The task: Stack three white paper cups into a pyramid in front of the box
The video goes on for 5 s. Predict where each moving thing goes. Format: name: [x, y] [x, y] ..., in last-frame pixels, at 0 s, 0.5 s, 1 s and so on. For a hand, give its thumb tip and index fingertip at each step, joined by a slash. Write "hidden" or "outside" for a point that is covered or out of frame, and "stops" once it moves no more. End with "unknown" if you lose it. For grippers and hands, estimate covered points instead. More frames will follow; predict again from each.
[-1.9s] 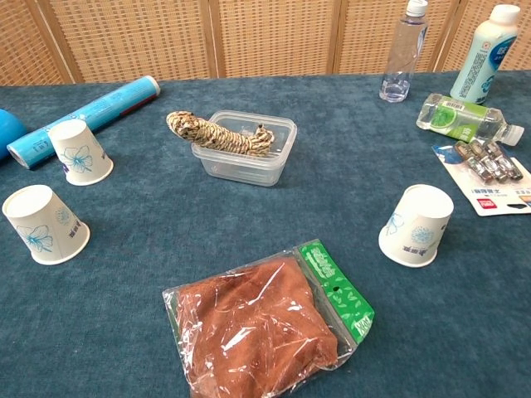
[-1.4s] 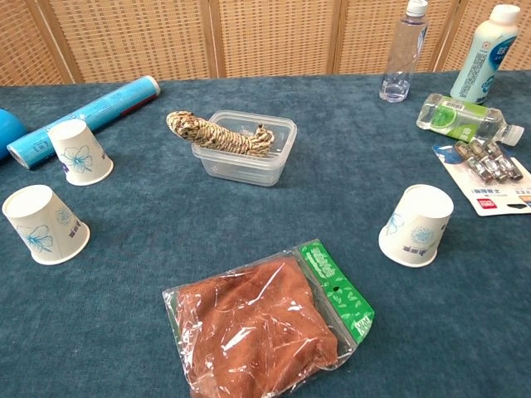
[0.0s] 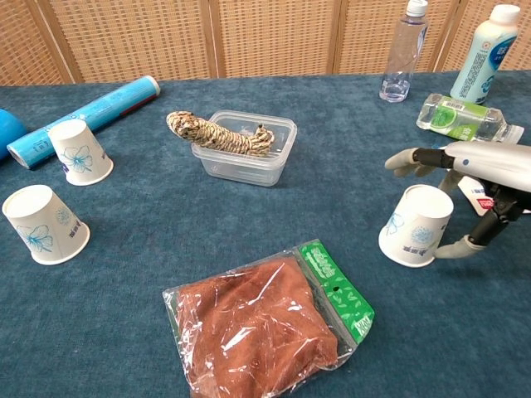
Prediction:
white paper cup with blue flowers: [416, 226] [410, 219] [370, 206] [306, 196] [304, 196] [314, 195] [311, 201] stops
right robot hand: [435, 254]/[387, 166] [415, 226]/[388, 189] [374, 214]/[347, 177] [306, 205]/[281, 168] [300, 205]/[278, 171] [307, 205]/[287, 172] [310, 215]/[264, 125] [369, 160]/[328, 51] outside outside outside

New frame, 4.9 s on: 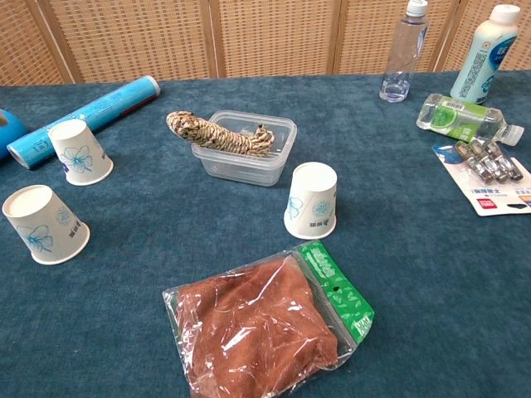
white paper cup with blue flowers: [46, 225] [46, 225] [46, 225] [47, 223] [65, 216] [122, 205] [188, 195] [220, 197] [240, 196] [249, 199] [251, 196]
left robot hand: [0, 207]/[6, 123] [0, 235]/[38, 155] [6, 241]/[54, 171] [23, 235]/[63, 183] [44, 225]/[74, 181] [99, 215]/[132, 169] [171, 203]/[197, 157] [206, 205]/[228, 160] [228, 204]/[246, 160] [236, 208]/[252, 164] [238, 203]/[255, 154]

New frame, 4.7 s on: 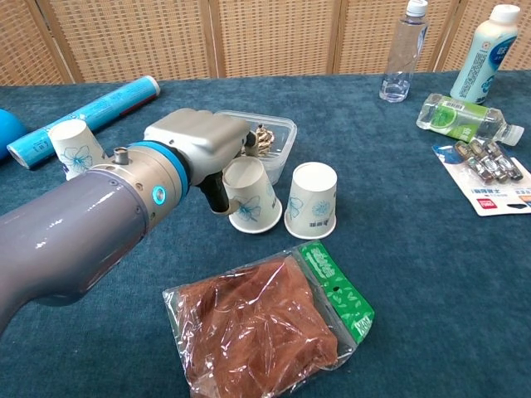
white paper cup with blue flowers: [80, 153] [80, 153] [80, 153] [80, 153] [80, 153] [80, 153] [80, 153] [80, 153] [81, 153] [80, 154] [73, 141]
left robot hand: [240, 204]/[255, 159] [233, 201]/[252, 147] [208, 189]/[238, 117] [150, 157]/[190, 78] [59, 131]/[100, 56] [5, 136]/[42, 69] [24, 149]/[59, 87] [55, 162]/[85, 102] [62, 161]/[82, 118] [63, 158]/[79, 123] [54, 145]/[71, 108]

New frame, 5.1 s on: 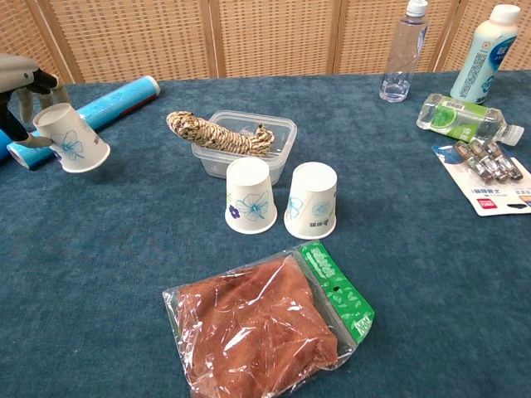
white paper cup with blue flowers: [71, 138] [110, 120] [187, 117] [257, 128] [263, 136] [271, 141] [279, 143] stops
left robot hand: [52, 142]/[69, 104] [83, 125]/[109, 81] [156, 122]/[188, 69] [233, 132]/[256, 80] [241, 139]/[261, 89] [251, 144]/[275, 86] [257, 142]/[292, 63] [175, 68]/[218, 11] outside outside outside

